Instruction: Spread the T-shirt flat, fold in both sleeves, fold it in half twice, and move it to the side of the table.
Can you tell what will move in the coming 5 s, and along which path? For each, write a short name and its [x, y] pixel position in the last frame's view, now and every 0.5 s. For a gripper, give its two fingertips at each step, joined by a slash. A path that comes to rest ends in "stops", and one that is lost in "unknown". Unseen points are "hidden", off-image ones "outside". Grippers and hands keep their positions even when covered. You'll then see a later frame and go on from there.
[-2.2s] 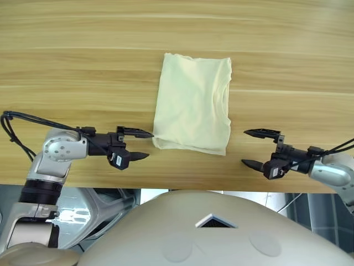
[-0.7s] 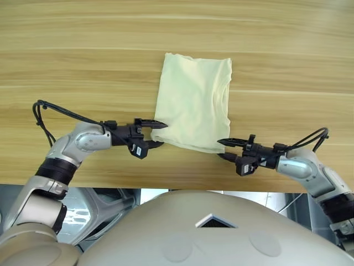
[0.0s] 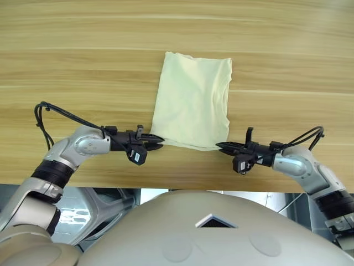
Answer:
pale yellow T-shirt: [192, 103] [192, 103] [192, 103] [192, 103] [192, 107] [191, 117] [190, 127] [189, 129] [193, 111] [191, 102] [189, 93]
left gripper: [165, 140]/[163, 145] [162, 141]/[160, 151] [151, 128]/[150, 140] [153, 125]/[151, 139] [157, 132]/[154, 147] [159, 149]/[156, 159] [160, 167]/[158, 171] [155, 154]/[152, 160] [158, 95]/[157, 101] [158, 84]/[158, 88] [159, 73]/[160, 77]
right gripper: [216, 144]/[218, 150] [216, 144]/[218, 150] [216, 144]/[218, 150] [216, 144]/[218, 150] [217, 148]/[220, 153] [219, 156]/[223, 162] [222, 165]/[227, 171] [231, 143]/[236, 150] [235, 93]/[236, 100] [223, 75]/[224, 82] [218, 73]/[218, 79]

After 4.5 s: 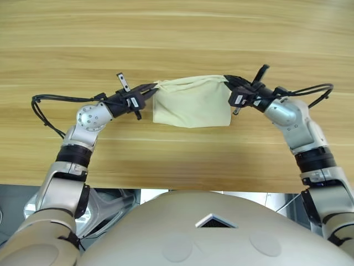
pale yellow T-shirt: [191, 102] [189, 93] [186, 91] [181, 83] [179, 79] [179, 79] [179, 77] [179, 75] [177, 76] [174, 78] [173, 77]
left gripper: [158, 84]/[158, 88] [159, 73]/[160, 77] [152, 63]/[159, 74] [153, 49]/[164, 61] [159, 48]/[169, 57] [168, 57]/[171, 60] [166, 68]/[167, 70] [161, 80]/[162, 82] [153, 89]/[154, 91] [148, 90]/[148, 93] [147, 79]/[147, 82]
right gripper: [223, 75]/[224, 82] [218, 73]/[218, 79] [225, 73]/[219, 83] [247, 55]/[227, 69] [237, 43]/[218, 58] [203, 39]/[195, 53] [191, 48]/[188, 58] [186, 61]/[184, 66] [184, 66]/[183, 68] stops

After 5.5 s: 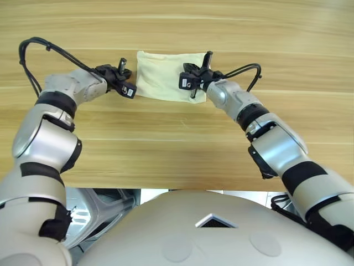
pale yellow T-shirt: [173, 77] [173, 77] [173, 77] [172, 77] [170, 76] [168, 76] [161, 74] [159, 77] [164, 79] [189, 97] [196, 102]
left gripper: [132, 71]/[132, 73] [138, 59]/[139, 61] [146, 53]/[146, 56] [142, 60]/[142, 63] [136, 41]/[137, 44] [149, 62]/[150, 64] [146, 67]/[147, 69] [130, 53]/[131, 55] [147, 22]/[149, 25] [160, 51]/[162, 53] [173, 79]/[174, 82]
right gripper: [184, 63]/[183, 66] [184, 63]/[183, 66] [184, 63]/[183, 66] [183, 63]/[182, 66] [181, 63]/[180, 66] [179, 64]/[179, 67] [172, 67]/[172, 70] [170, 68]/[169, 71] [179, 68]/[178, 70] [208, 84]/[206, 86] [228, 54]/[226, 56]

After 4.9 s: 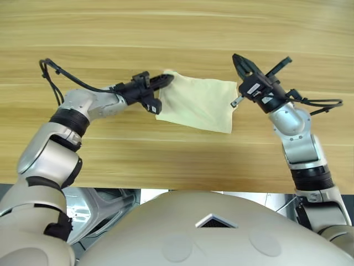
pale yellow T-shirt: [196, 102] [196, 102] [205, 103] [211, 103] [214, 104] [215, 104] [221, 98] [245, 92] [283, 100] [321, 108] [321, 108]
left gripper: [173, 75]/[174, 78] [171, 106]/[172, 108] [175, 100]/[175, 103] [178, 103]/[178, 105] [183, 99]/[183, 101] [192, 62]/[193, 65] [175, 15]/[177, 19] [148, 27]/[150, 29] [122, 40]/[124, 42] [96, 54]/[98, 54] [101, 58]/[103, 58]
right gripper: [235, 54]/[232, 56] [186, 52]/[185, 55] [166, 92]/[166, 94] [178, 82]/[177, 85] [198, 56]/[197, 58] [199, 60]/[198, 62] [206, 77]/[205, 79] [245, 57]/[243, 59] [299, 41]/[298, 41] [353, 24]/[353, 24] [256, 34]/[254, 35]

